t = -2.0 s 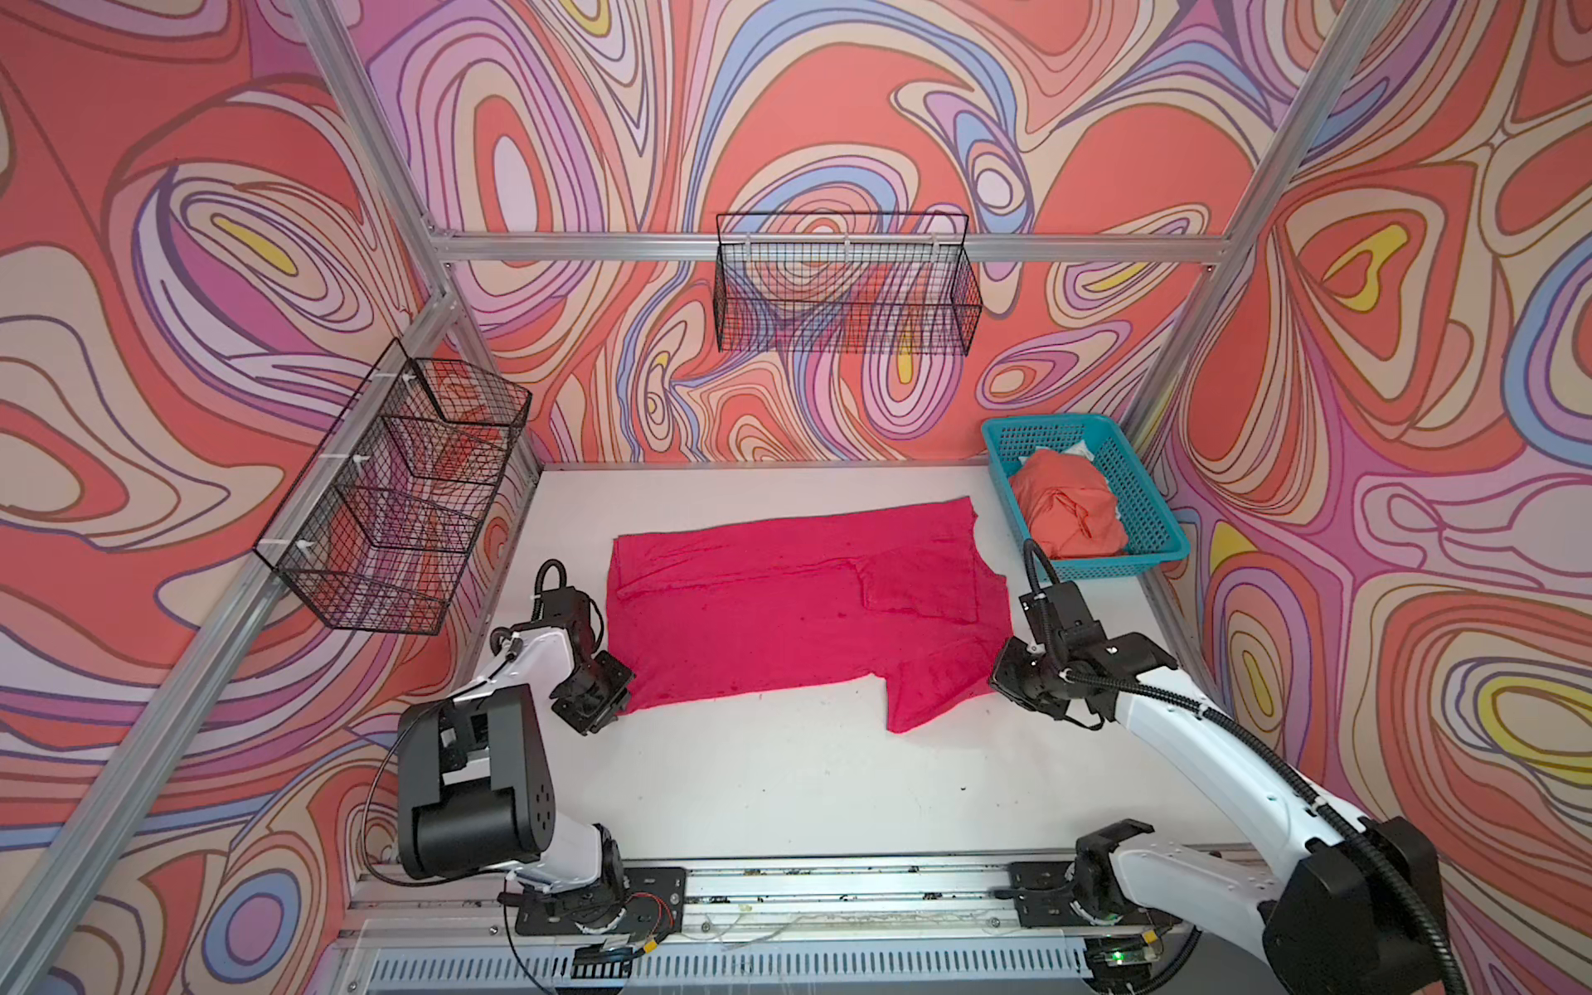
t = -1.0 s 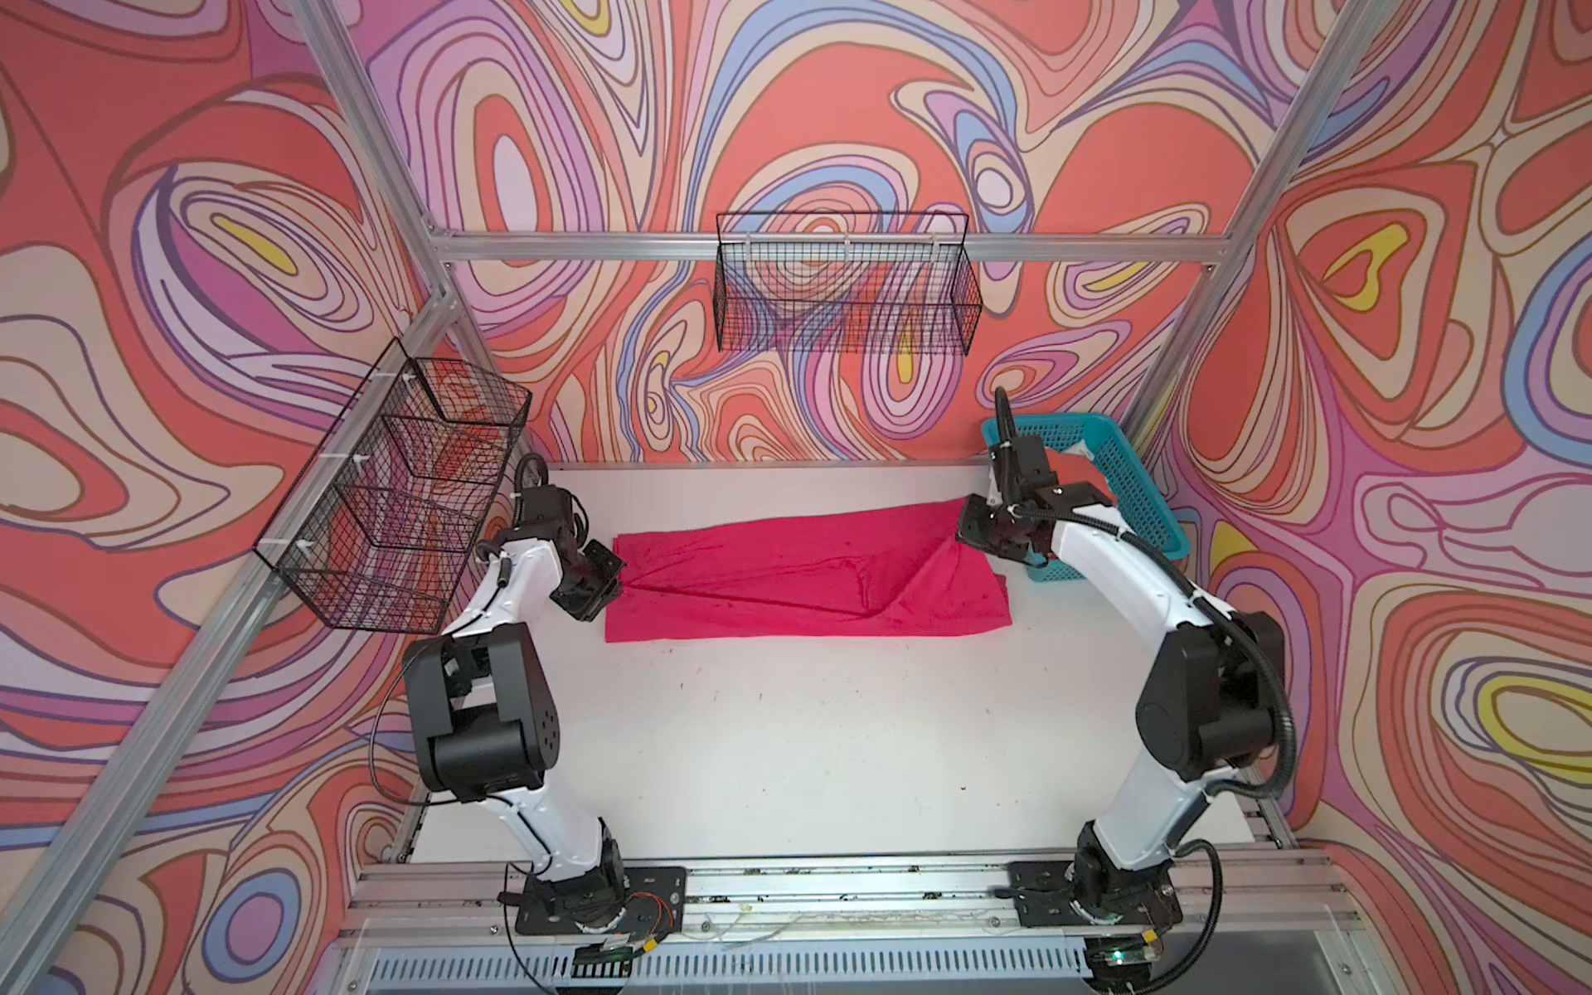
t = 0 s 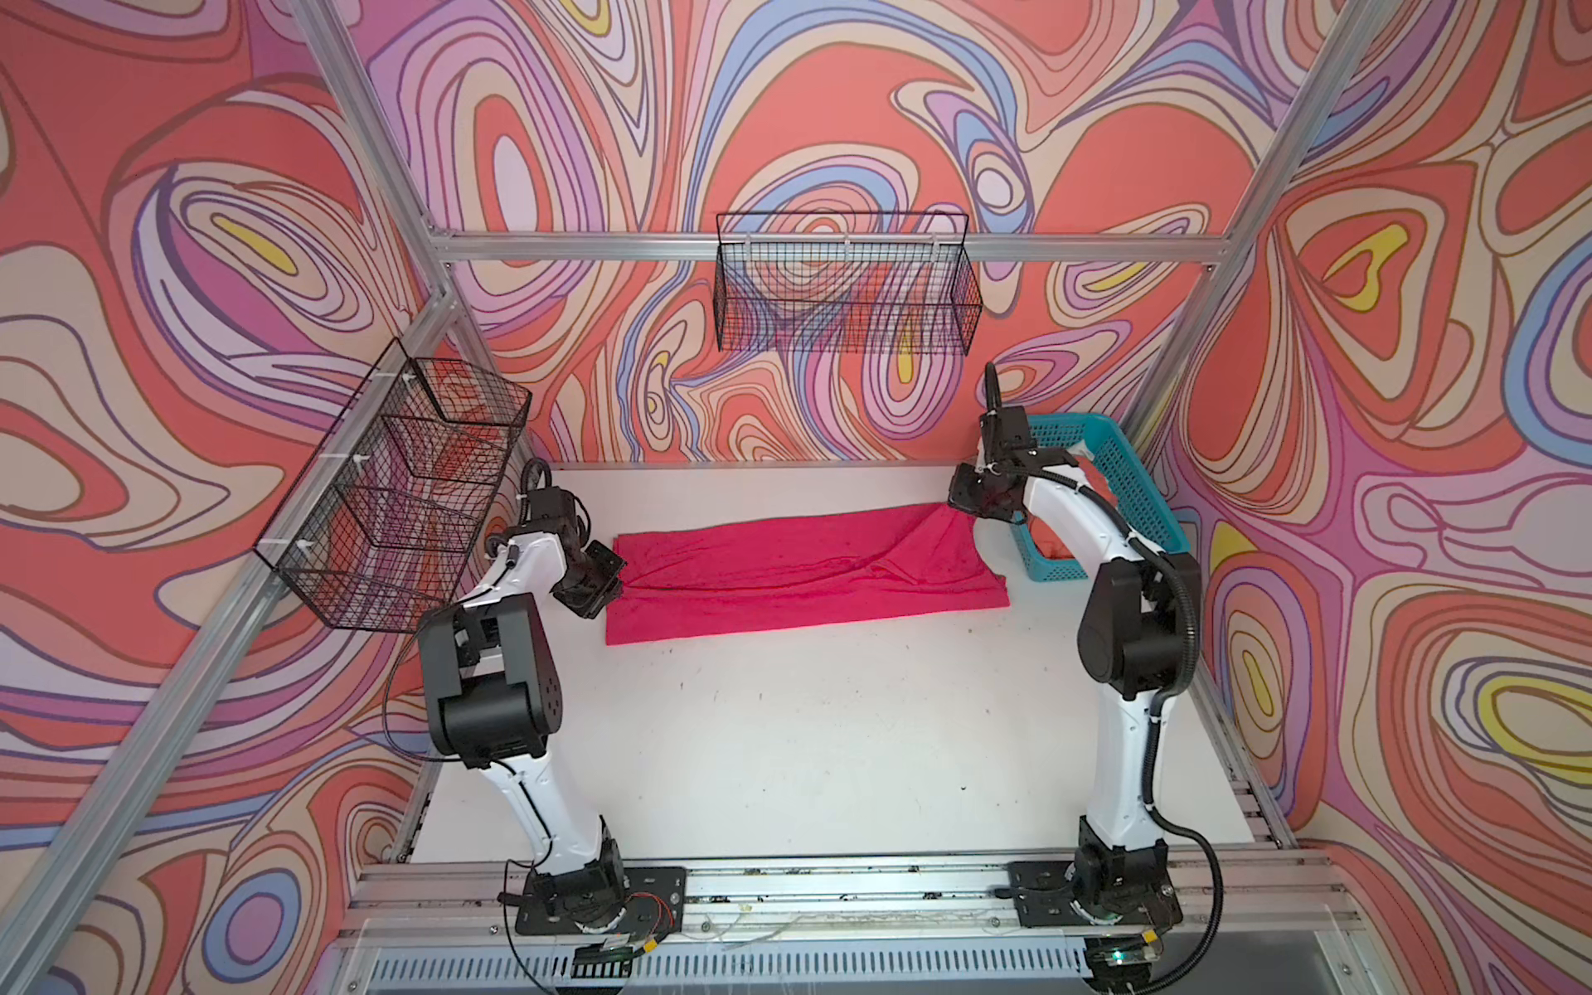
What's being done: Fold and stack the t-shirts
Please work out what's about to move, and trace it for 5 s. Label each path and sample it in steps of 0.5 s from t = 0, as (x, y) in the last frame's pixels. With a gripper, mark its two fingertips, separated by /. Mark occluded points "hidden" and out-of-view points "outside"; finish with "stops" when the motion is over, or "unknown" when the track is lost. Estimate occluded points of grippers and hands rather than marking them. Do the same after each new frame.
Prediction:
robot's left gripper: (620, 592)/(620, 592) (621, 590)/(621, 590) (618, 603)/(626, 592) (588, 592)/(619, 556) (595, 602)/(628, 565) stops
robot's right gripper: (961, 502)/(962, 502) (961, 498)/(961, 499) (939, 507)/(962, 515) (909, 550)/(939, 561) (891, 565)/(916, 577) (902, 573)/(902, 574) (900, 575)/(914, 578) (909, 577)/(921, 577) (907, 586)/(919, 585) (914, 581)/(914, 581) (901, 542)/(901, 542)

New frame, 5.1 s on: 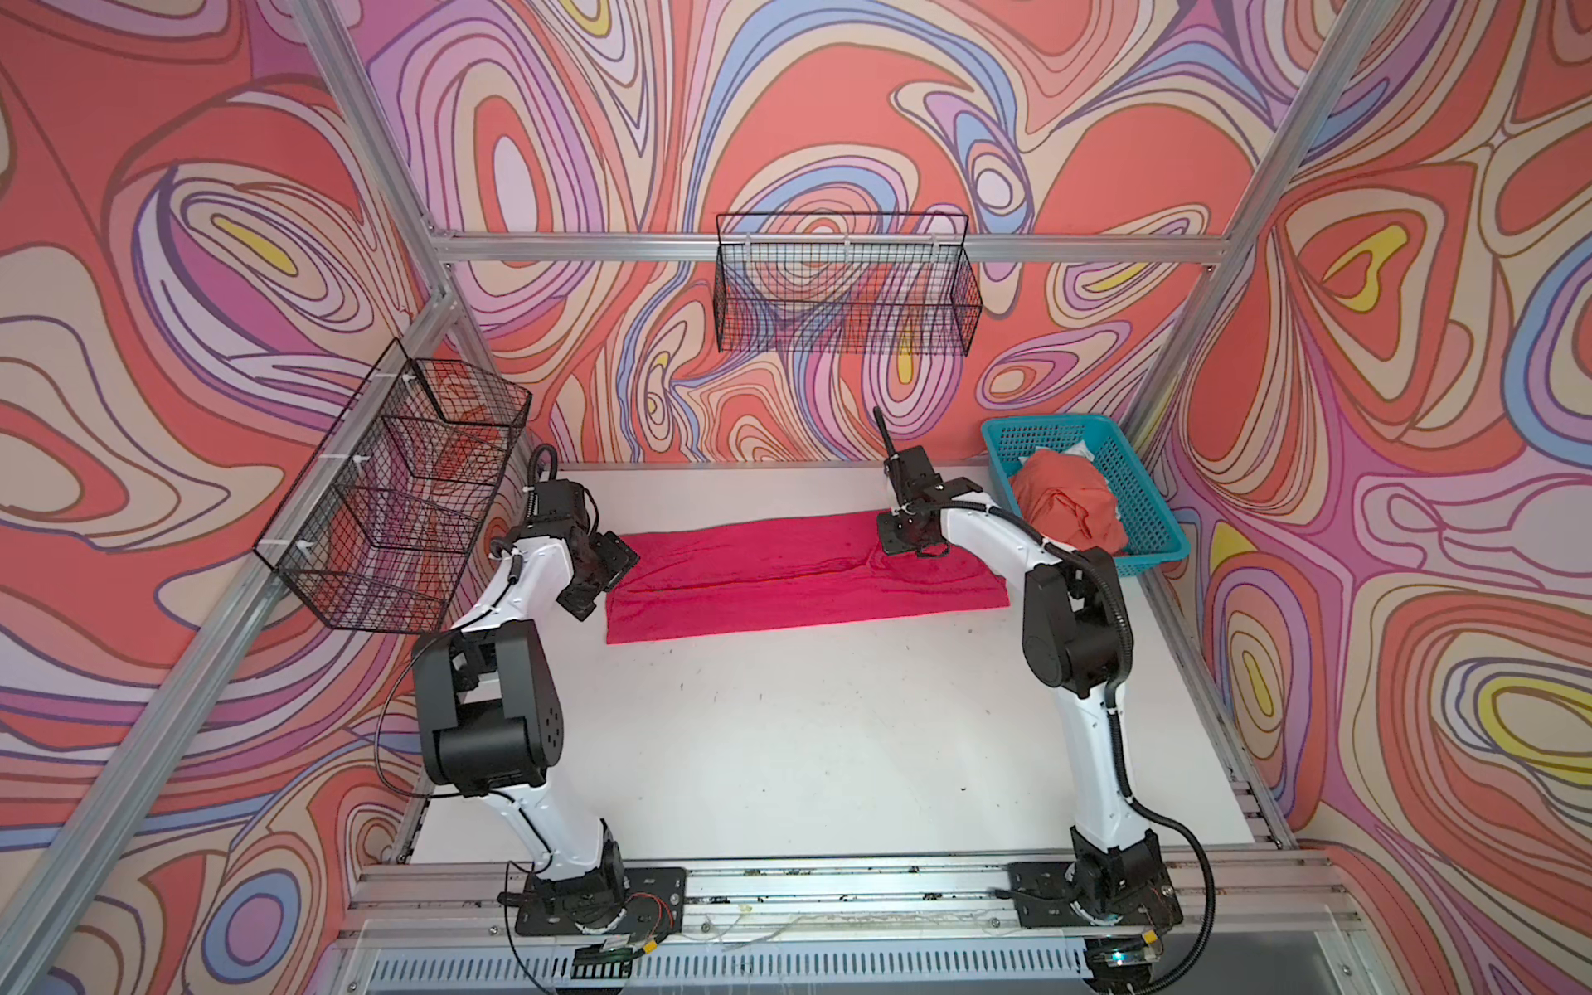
robot's left gripper: (596, 602)/(629, 565) (596, 602)/(629, 565) (596, 602)/(629, 565) (596, 602)/(630, 565) (607, 605)/(640, 569) (607, 606)/(640, 570) (607, 606)/(640, 571) (607, 606)/(640, 571) (607, 607)/(640, 571) (608, 606)/(642, 571) (659, 579)/(697, 553)
robot's right gripper: (897, 538)/(897, 538) (881, 529)/(881, 529) (874, 528)/(879, 527) (865, 529)/(889, 524) (850, 525)/(871, 524) (859, 532)/(870, 532) (860, 534)/(866, 533) (860, 533)/(862, 533) (853, 526)/(854, 525) (839, 525)/(857, 523) (883, 542)/(905, 543)

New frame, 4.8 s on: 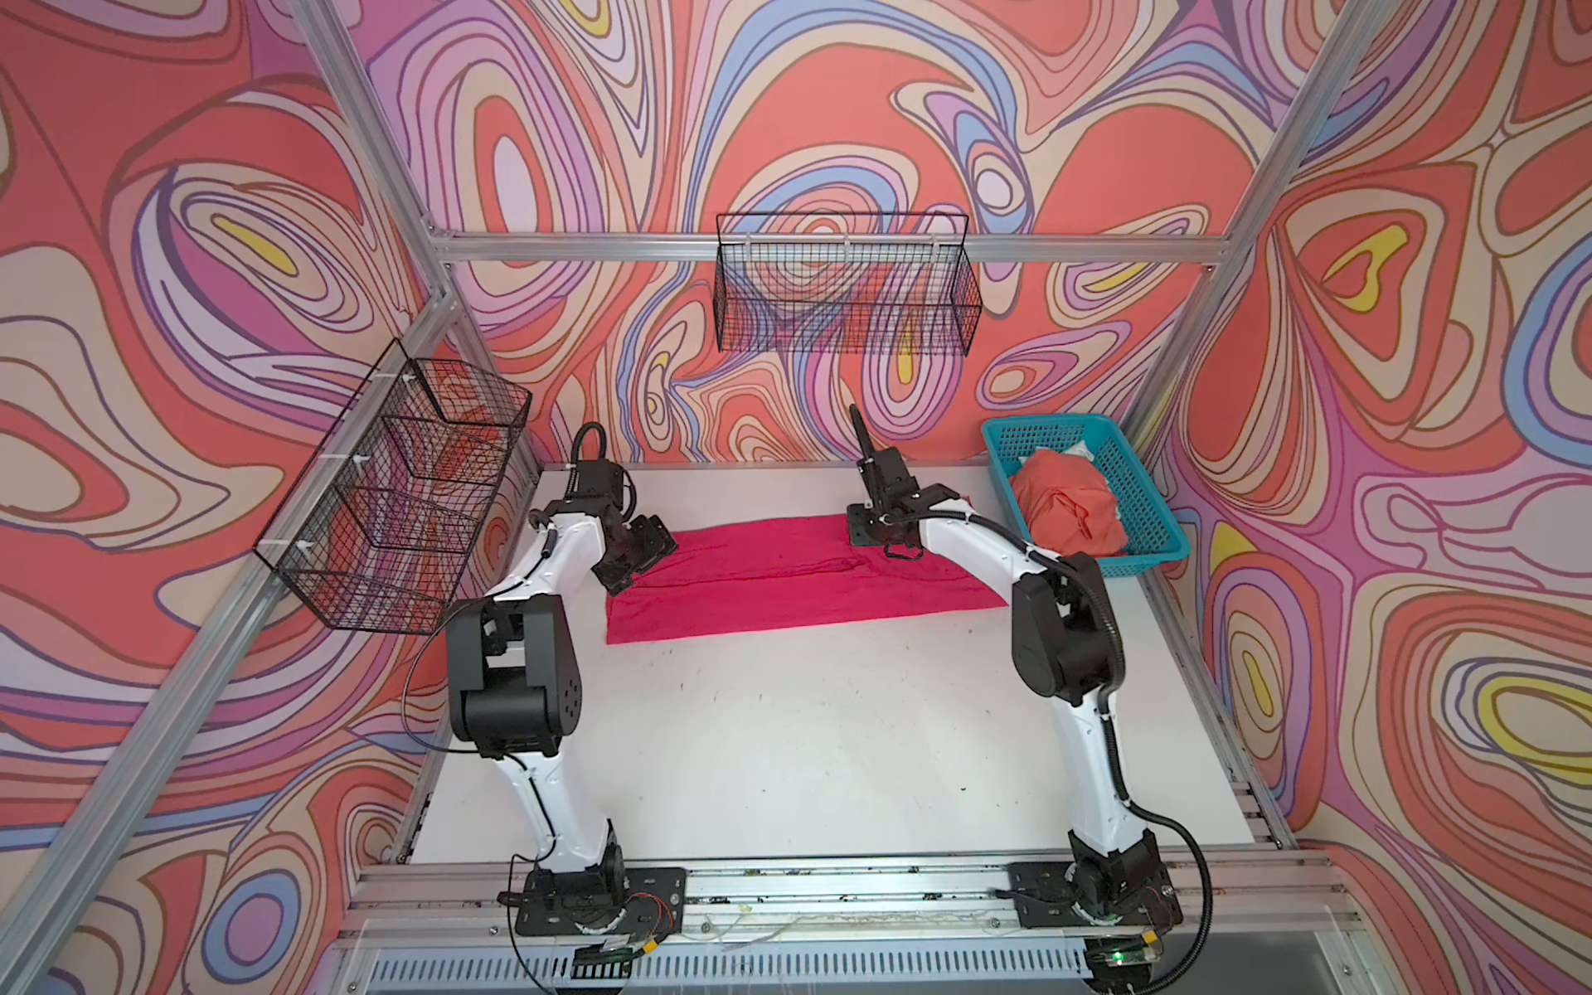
magenta t-shirt: (806, 570) (803, 571) (800, 576) (799, 580) (799, 580) (793, 585) (785, 595) (781, 599) (780, 607) (808, 631) (840, 652)
robot's left gripper: (635, 579)/(672, 550) (657, 602)/(693, 577) (639, 613)/(674, 586) (638, 627)/(673, 598) (637, 628)/(673, 599) (637, 634)/(673, 605) (654, 689)/(693, 657) (654, 614)/(695, 587) (667, 645)/(706, 622) (751, 715)/(794, 701) (804, 755)/(849, 741)
robot's right gripper: (853, 528)/(874, 527) (924, 576)/(945, 580) (932, 574)/(953, 578) (941, 564)/(964, 568) (948, 586)/(966, 590) (970, 584)/(988, 589) (953, 543)/(972, 547) (884, 541)/(905, 545) (880, 555)/(901, 558) (868, 521)/(888, 523) (871, 515)/(894, 517)

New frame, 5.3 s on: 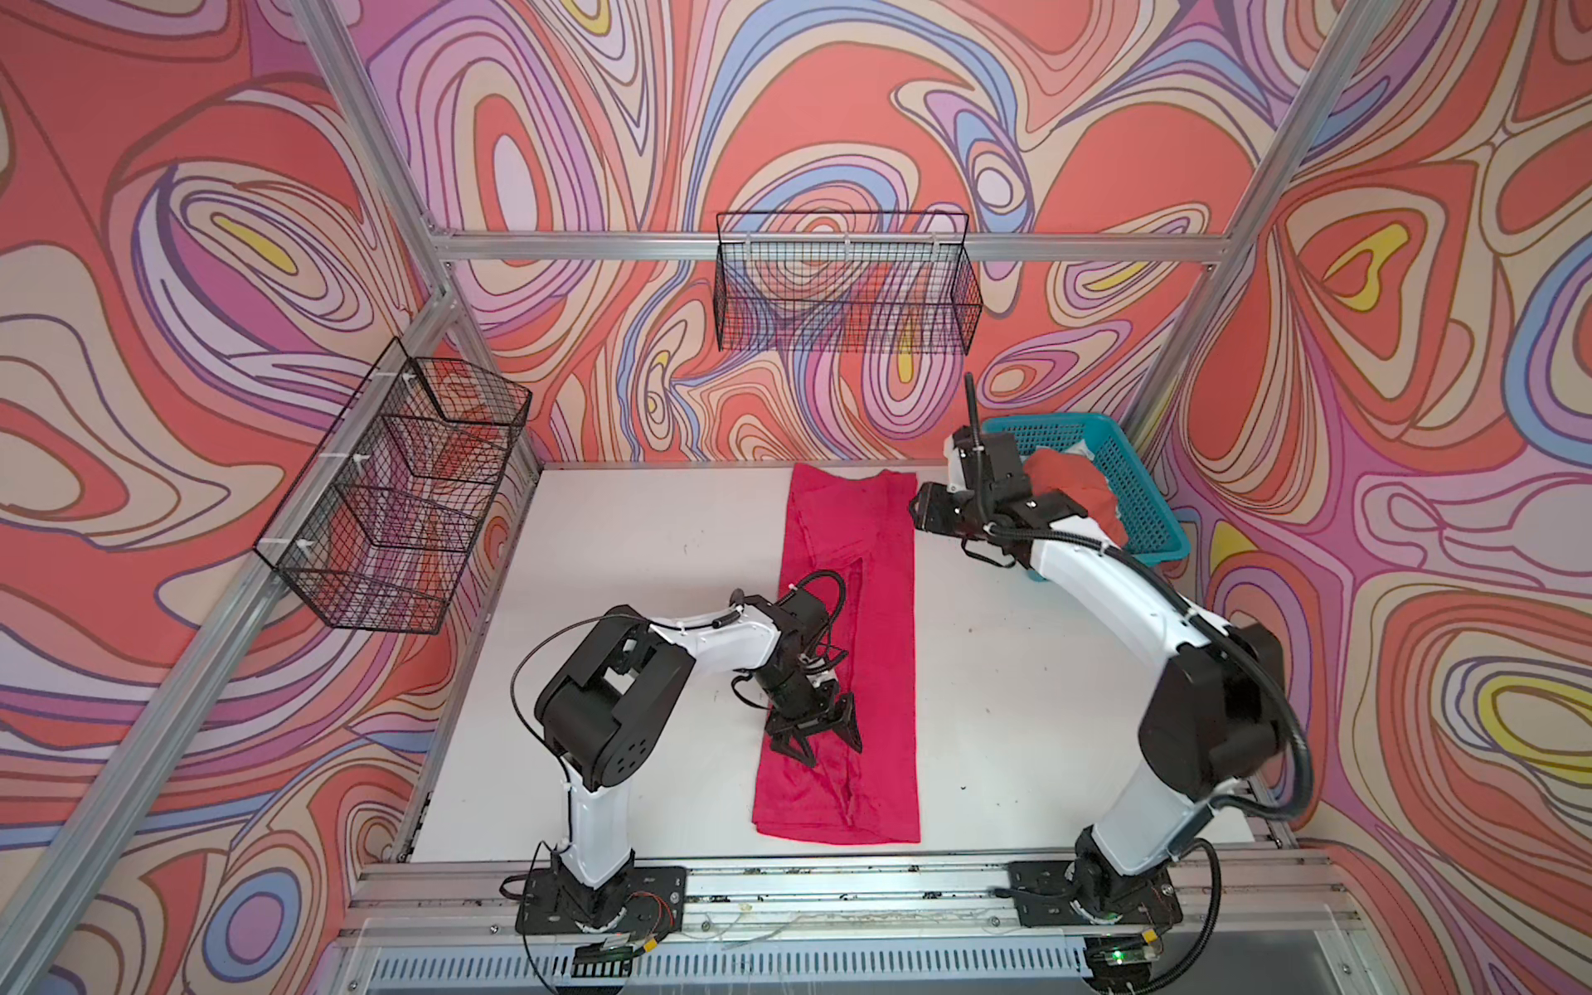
magenta t-shirt: (843, 657) (858, 659) (858, 659) (858, 659) (858, 659) (858, 658) (858, 642) (856, 606) (856, 594) stops
robot's left gripper: (816, 765)/(860, 752) (821, 769)/(871, 762) (758, 816)/(804, 810) (772, 815)/(807, 811) (781, 826)/(801, 825) (793, 824)/(793, 824) (790, 769)/(791, 769) (794, 699)/(795, 699) (795, 638)/(795, 638) (799, 613)/(799, 613) (793, 611)/(794, 611)
robot's right gripper: (908, 508)/(935, 513) (935, 685)/(962, 692) (920, 806)/(949, 813) (932, 824)/(962, 833) (930, 819)/(955, 827) (940, 826)/(941, 826) (936, 785)/(936, 785) (943, 697)/(943, 697) (930, 630)/(930, 630) (928, 609)/(928, 609) (921, 602)/(921, 602)

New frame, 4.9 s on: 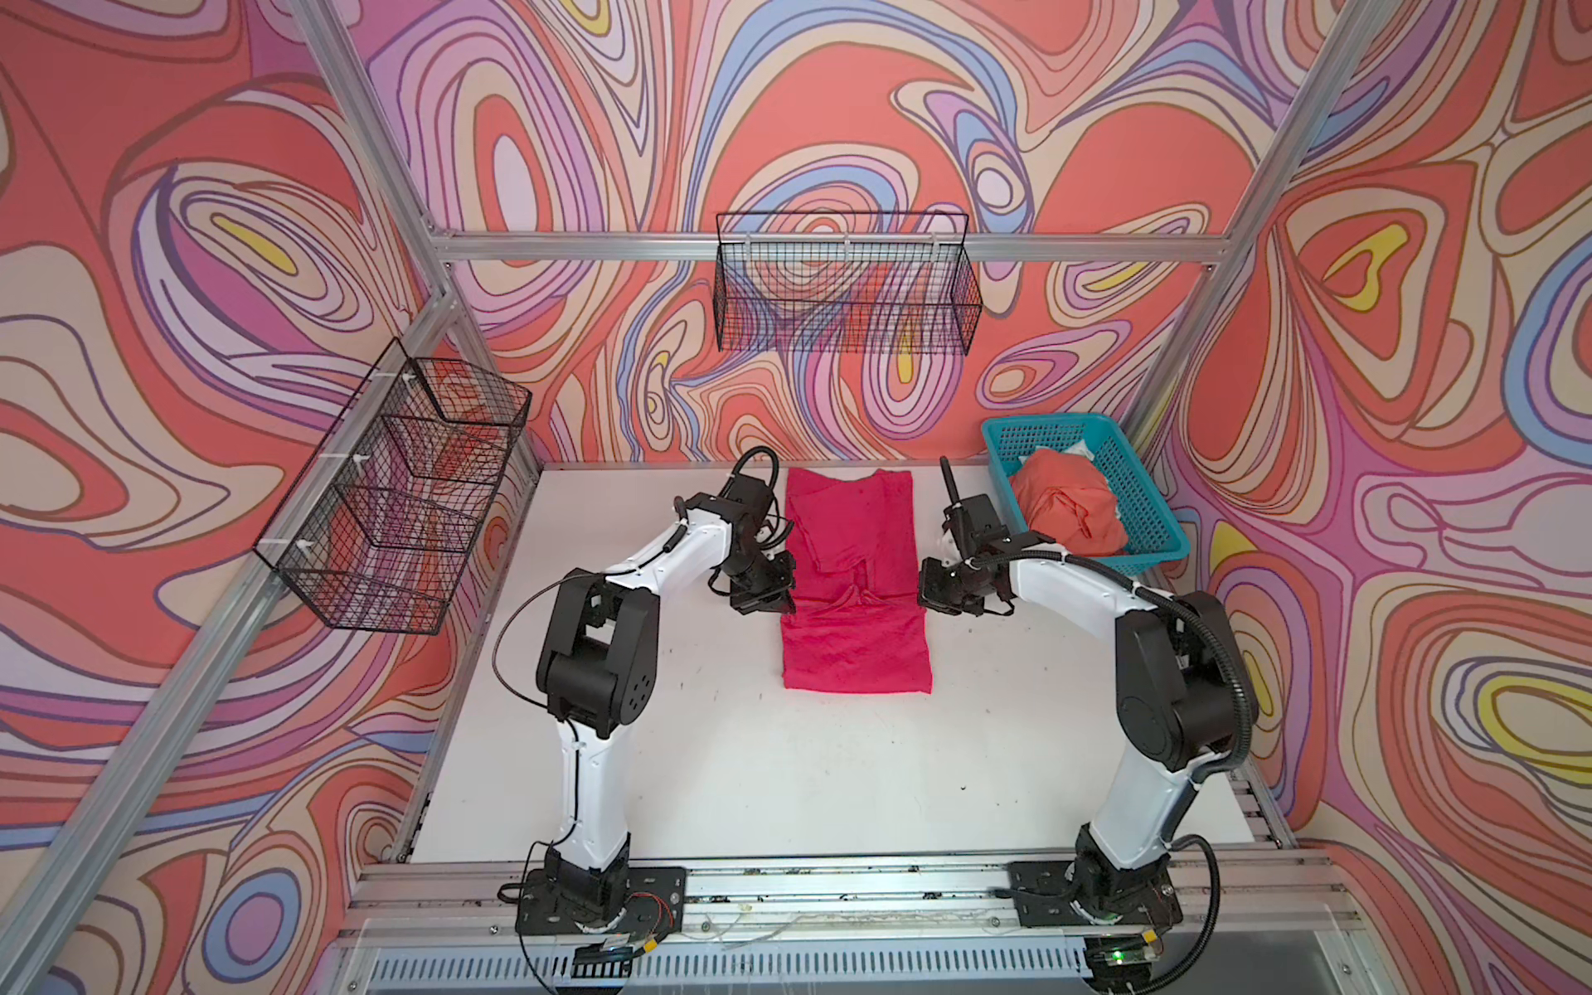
robot's left gripper: (793, 611)/(793, 610) (795, 607)/(795, 607) (787, 608)/(801, 603) (781, 605)/(812, 595) (802, 643)/(831, 635) (808, 610)/(836, 601) (805, 546)/(832, 537) (806, 598)/(831, 587) (817, 670)/(839, 659) (795, 689)/(817, 679) (795, 690)/(814, 680)
robot's right gripper: (921, 601)/(921, 601) (921, 602)/(921, 602) (921, 601)/(924, 602) (901, 589)/(922, 596) (878, 623)/(900, 632) (871, 612)/(893, 622) (870, 553)/(891, 564) (877, 592)/(899, 604) (875, 655)/(894, 667) (881, 669)/(900, 680) (902, 669)/(922, 681)

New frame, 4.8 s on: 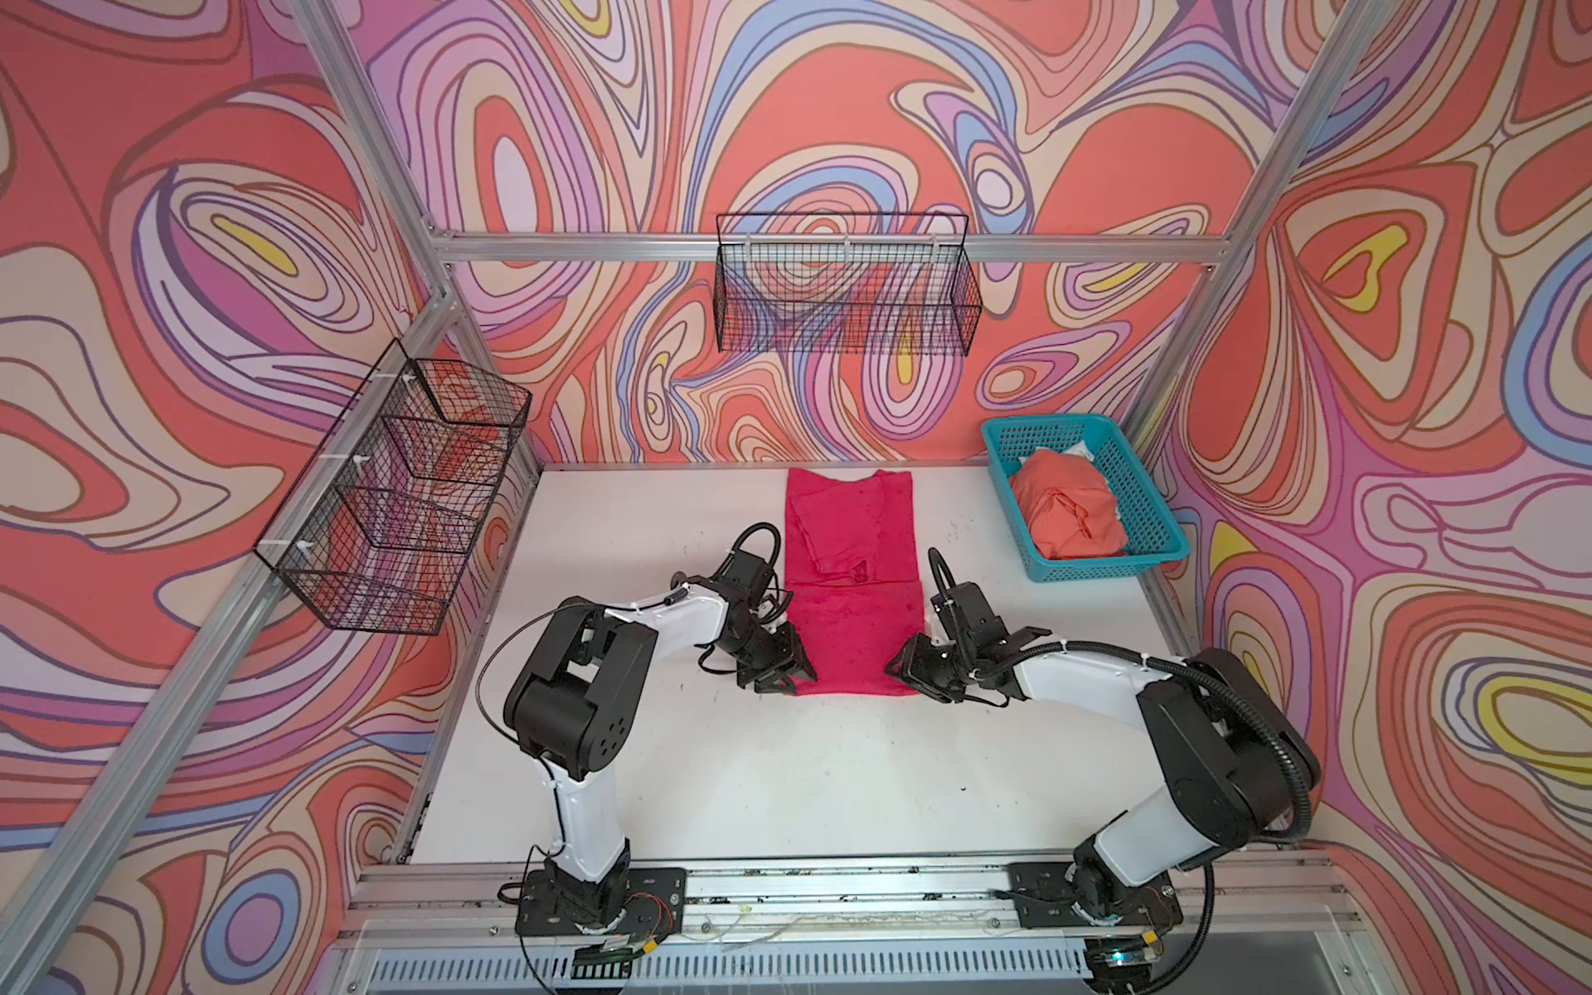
robot's left gripper: (795, 690)/(815, 679) (796, 691)/(814, 680) (797, 690)/(823, 676) (780, 687)/(809, 675) (772, 689)/(794, 682) (780, 691)/(795, 686) (789, 688)/(797, 685) (791, 687)/(792, 687) (797, 676)/(799, 676) (799, 671)/(799, 670) (808, 603)/(809, 603)
robot's right gripper: (888, 670)/(908, 681) (905, 671)/(926, 681) (923, 677)/(947, 686) (920, 683)/(943, 693) (919, 684)/(940, 693) (920, 688)/(935, 695) (921, 690)/(929, 694) (924, 692)/(925, 692) (933, 677)/(933, 677) (944, 674)/(944, 675) (933, 596)/(933, 596)

